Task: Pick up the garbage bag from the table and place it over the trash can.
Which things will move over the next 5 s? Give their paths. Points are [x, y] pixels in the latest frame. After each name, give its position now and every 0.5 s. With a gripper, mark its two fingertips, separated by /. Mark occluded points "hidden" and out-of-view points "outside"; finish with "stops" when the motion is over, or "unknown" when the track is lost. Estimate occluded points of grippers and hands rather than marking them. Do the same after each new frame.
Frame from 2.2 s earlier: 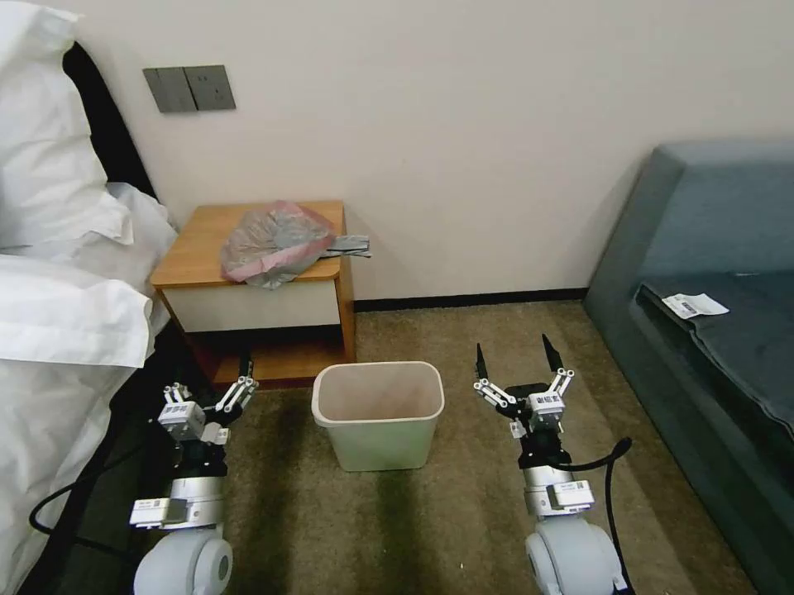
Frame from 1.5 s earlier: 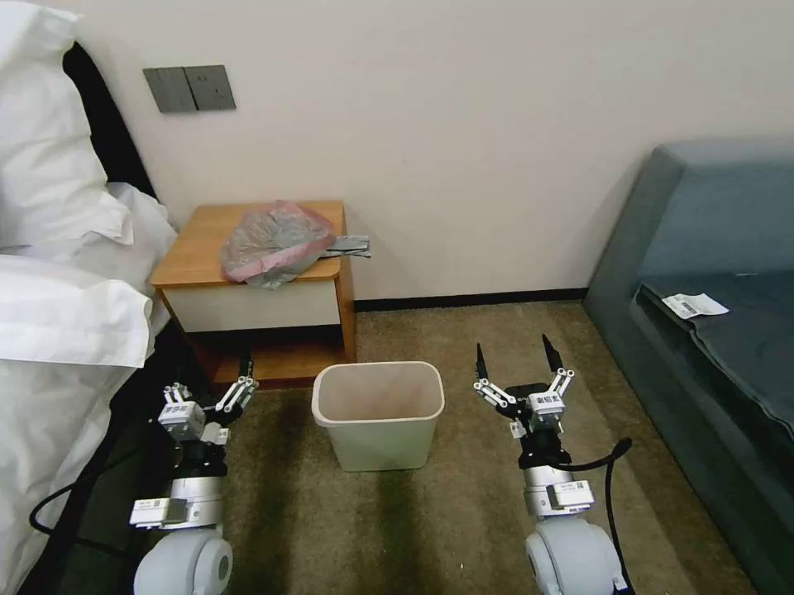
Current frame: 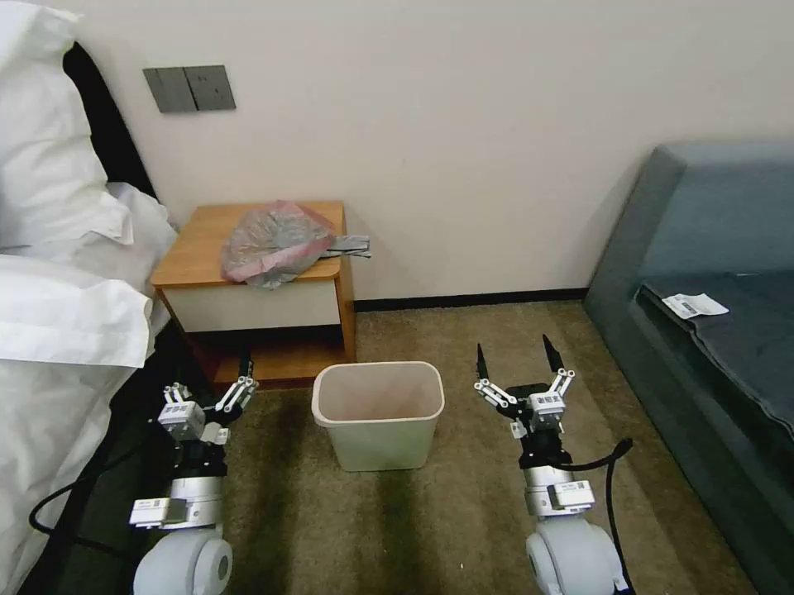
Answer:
gray garbage bag with pink rim: [284, 244] [284, 244] [284, 244] [284, 244] [284, 244] [284, 244] [284, 244] [284, 244] [284, 245] [281, 253] [267, 301]
robot's left gripper: [188, 349]/[245, 343] [137, 361]/[203, 353] [163, 366]/[225, 361] [162, 369]/[226, 363] [167, 367]/[228, 358] [169, 376]/[229, 365] [168, 383]/[229, 371] [170, 385]/[232, 372] [176, 385]/[237, 373] [177, 386]/[237, 375] [181, 391]/[240, 379]
robot's right gripper: [547, 340]/[483, 348] [571, 379]/[512, 379] [539, 326]/[480, 338] [475, 286]/[429, 314] [401, 247]/[378, 287] [368, 219]/[357, 262] [357, 220]/[349, 261] [353, 231]/[350, 250] [351, 241]/[351, 241] [355, 237]/[355, 237] [343, 285]/[343, 286]

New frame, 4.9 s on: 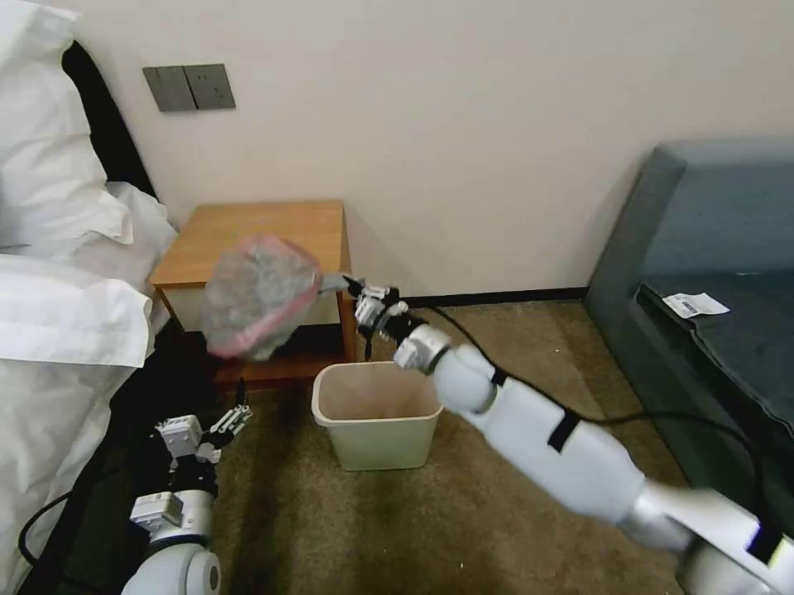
gray garbage bag with pink rim: [264, 296] [282, 333] [296, 358] [308, 377] [314, 385] [317, 388] [321, 390] [332, 387] [347, 382] [354, 379] [354, 379]
robot's left gripper: [181, 390]/[241, 378] [168, 396]/[230, 383] [144, 401]/[208, 383] [122, 394]/[186, 371] [132, 393]/[194, 371] [138, 387]/[200, 366] [144, 381]/[206, 360] [144, 375]/[207, 356] [152, 340]/[213, 321] [294, 311]/[337, 311] [349, 362]/[381, 365]
robot's right gripper: [345, 276]/[345, 276] [363, 352]/[363, 352] [377, 386]/[377, 386] [397, 380]/[397, 380] [402, 374]/[402, 374] [409, 365]/[400, 385] [446, 347]/[426, 392] [482, 328]/[457, 375] [476, 317]/[442, 359] [467, 323]/[426, 360] [462, 336]/[419, 372]

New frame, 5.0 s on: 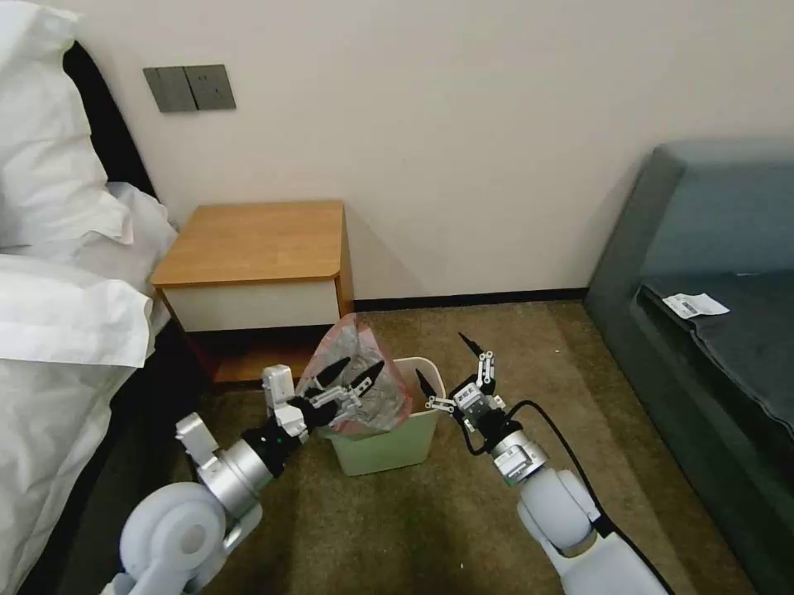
gray garbage bag with pink rim: [354, 379] [352, 380] [348, 381] [346, 382] [347, 383] [346, 384] [346, 385] [347, 386] [349, 390] [346, 399] [339, 400]
robot's left gripper: [349, 362]/[381, 365] [333, 387]/[367, 385] [305, 392]/[342, 385] [296, 396]/[335, 387] [301, 394]/[336, 384] [296, 391]/[325, 383] [301, 400]/[334, 392] [301, 405]/[330, 397] [309, 410]/[333, 404] [321, 412]/[324, 411] [310, 404]/[313, 403]
robot's right gripper: [462, 336]/[419, 372] [457, 343]/[415, 378] [458, 347]/[417, 383] [474, 355]/[432, 391] [512, 361]/[461, 396] [531, 378]/[477, 410] [529, 383]/[475, 414] [534, 387]/[478, 417] [536, 392]/[479, 423] [540, 391]/[483, 421] [538, 386]/[480, 417]

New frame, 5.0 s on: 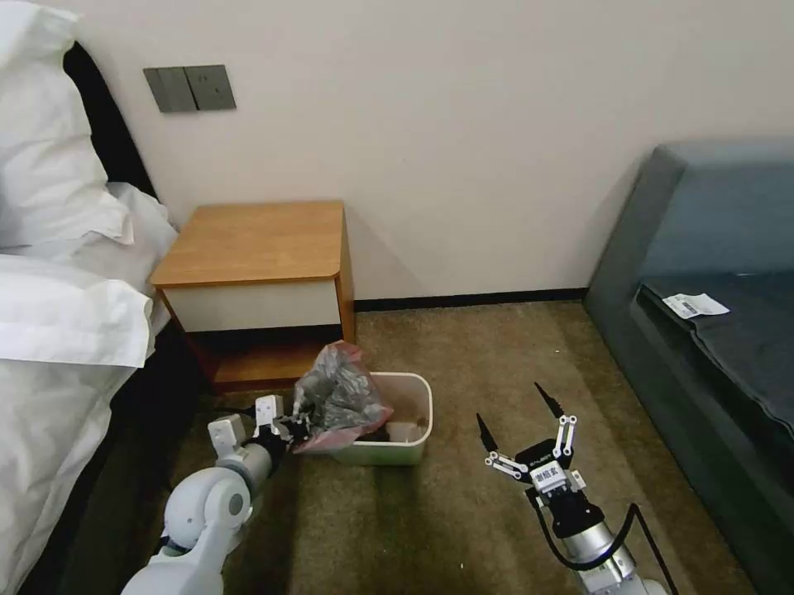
gray garbage bag with pink rim: [339, 400] [306, 384] [302, 378] stops
pale plastic trash can: [365, 418] [334, 390] [331, 381] [329, 371] [332, 367] [332, 367] [331, 367] stops
robot's left gripper: [310, 404]/[313, 403] [272, 388]/[275, 387] [266, 381]/[270, 380] [264, 370]/[268, 369] [265, 365]/[269, 364] [265, 369]/[269, 368] stops
robot's right gripper: [538, 386]/[480, 417] [526, 349]/[459, 373] [476, 320]/[417, 343] [389, 352]/[338, 391] [383, 344]/[336, 363] [371, 334]/[328, 350] [366, 335]/[325, 345] [356, 345]/[321, 354] [342, 349]/[332, 351] [337, 348]/[337, 348] [335, 339]/[335, 339]

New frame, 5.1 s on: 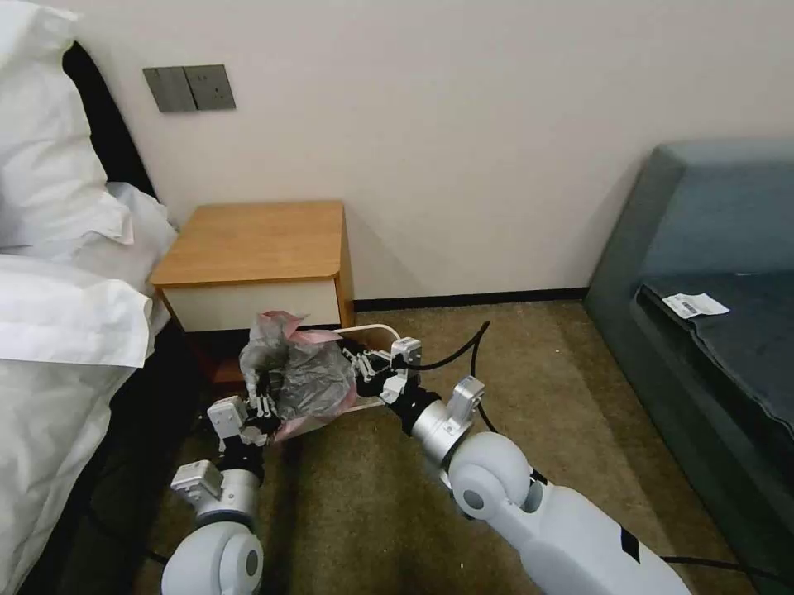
gray garbage bag with pink rim: [299, 374] [300, 371] [304, 371] [305, 372] [304, 373] [303, 371] [303, 368] [306, 362] [312, 354] [318, 358] [325, 365]
robot's left gripper: [261, 374]/[265, 373] [260, 376]/[264, 375] [258, 375]/[262, 374] [260, 376]/[264, 375] [262, 377]/[266, 376] [261, 375]/[265, 374] [261, 372]/[265, 371] [259, 373]/[263, 372] [253, 368]/[257, 367] [251, 367]/[255, 366] [252, 360]/[256, 359]
robot's right gripper: [338, 337]/[338, 337] [347, 327]/[346, 327] [366, 317]/[366, 317] [351, 304]/[327, 316] [353, 318]/[312, 344] [344, 321]/[325, 331] [333, 331]/[333, 331] [341, 318]/[341, 318] [378, 310]/[377, 310] [398, 313]/[398, 313] [407, 337]/[407, 337]

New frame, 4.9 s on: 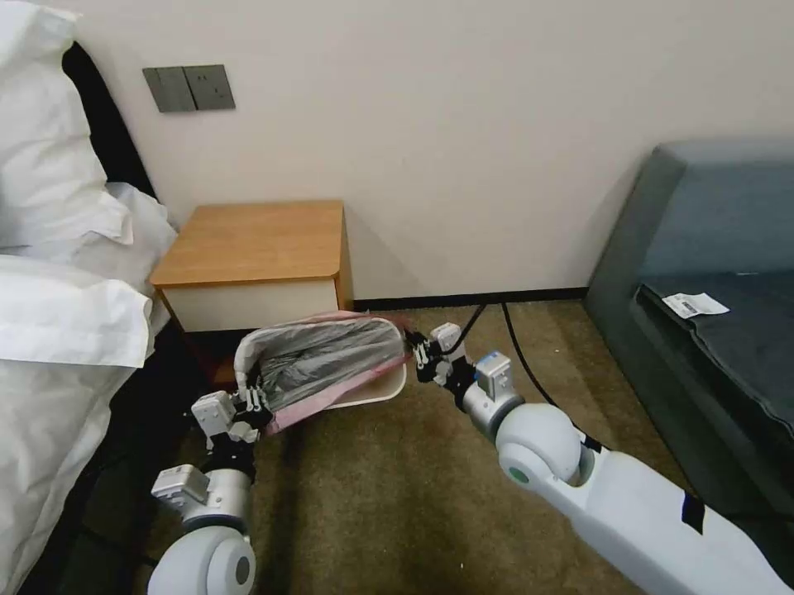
pale plastic trash can: [321, 366] [325, 364] [319, 359] stops
robot's right gripper: [406, 331]/[406, 331] [409, 351]/[408, 351] [409, 350]/[408, 350] [442, 321]/[415, 336] [385, 368]/[341, 367] [350, 397]/[305, 388] [336, 392]/[310, 387] [385, 362]/[345, 411] [370, 352]/[344, 413] [359, 358]/[342, 400] [349, 382]/[346, 391]

